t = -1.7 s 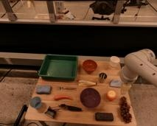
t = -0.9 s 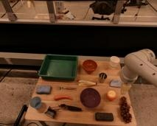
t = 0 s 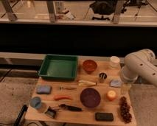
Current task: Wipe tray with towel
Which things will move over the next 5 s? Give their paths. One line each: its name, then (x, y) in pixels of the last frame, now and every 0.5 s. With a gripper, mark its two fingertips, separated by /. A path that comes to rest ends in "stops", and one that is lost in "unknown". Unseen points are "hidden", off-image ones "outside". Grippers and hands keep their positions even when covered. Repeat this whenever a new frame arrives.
robot's right gripper: (123, 92)/(118, 74) (123, 92)/(118, 74) (123, 92)/(118, 74) (123, 92)/(118, 74) (122, 93)/(117, 75) (122, 94)/(116, 76) (121, 95)/(114, 77) (119, 94)/(112, 79) (118, 96)/(111, 78) (113, 97)/(105, 79) (107, 100)/(99, 82)

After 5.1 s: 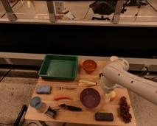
robot's right gripper: (106, 100)/(98, 82) (102, 103)/(94, 85) (95, 101)/(88, 88) (97, 103)/(88, 85) (101, 98)/(92, 81) (106, 94)/(99, 77) (113, 88)/(107, 73) (116, 88)/(111, 73) (119, 90)/(115, 75) (123, 91)/(122, 77) (121, 90)/(121, 76)

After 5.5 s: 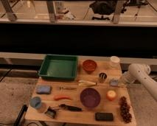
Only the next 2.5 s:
light blue towel: (117, 83) (114, 81) (111, 80) (109, 78) (106, 76) (103, 75)
robot's right gripper: (119, 86)/(119, 80) (119, 84)/(118, 82) (118, 83)/(118, 82) (117, 79)/(117, 77) (112, 77)/(112, 75) (109, 75)/(108, 73)

